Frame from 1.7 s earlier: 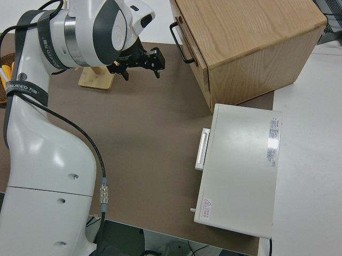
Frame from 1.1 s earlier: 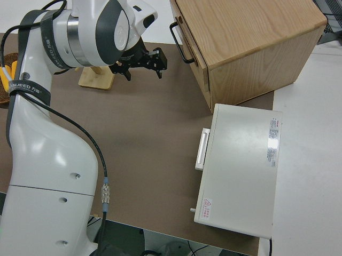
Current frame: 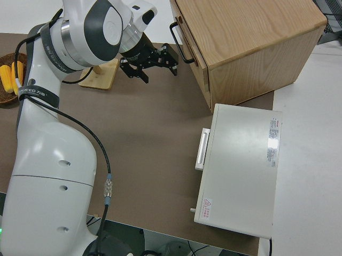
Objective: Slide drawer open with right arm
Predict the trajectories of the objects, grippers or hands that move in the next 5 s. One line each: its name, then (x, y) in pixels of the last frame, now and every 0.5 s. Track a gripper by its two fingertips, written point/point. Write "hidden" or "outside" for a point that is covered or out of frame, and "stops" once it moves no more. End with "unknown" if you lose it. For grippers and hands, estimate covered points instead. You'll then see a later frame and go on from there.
robot's right gripper: (176, 74)/(149, 81) (169, 64)/(146, 77) (163, 52)/(146, 70) (163, 43)/(155, 64) (162, 36)/(160, 58) (165, 37)/(168, 56) (170, 34)/(175, 53) (177, 32)/(181, 51) (181, 33)/(184, 48) (183, 40)/(184, 44) (180, 42)/(180, 45)

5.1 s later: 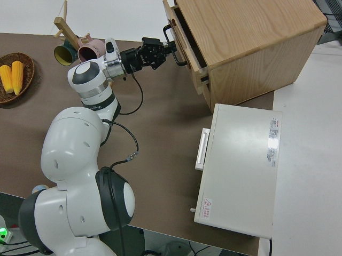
wooden drawer with black handle: (219, 38) (203, 44) (187, 51) (172, 57) (162, 61) (160, 63) (157, 64) stops
small green carton: hidden hidden hidden (169, 64) (158, 68) (156, 70) (153, 71) stops
robot's right gripper: (176, 43)/(177, 47) (161, 49)/(162, 53) (142, 56)/(144, 60) (127, 62)/(129, 65) (116, 67)/(117, 70) (109, 71)/(111, 74) (108, 70)/(111, 74) (93, 65)/(104, 81) (93, 67)/(103, 83) (90, 76)/(93, 90) (89, 79)/(82, 91)

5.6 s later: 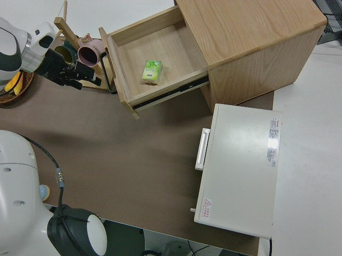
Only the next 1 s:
robot's right gripper: (100, 84)/(82, 88) (113, 81)/(88, 81) (140, 77)/(112, 78)

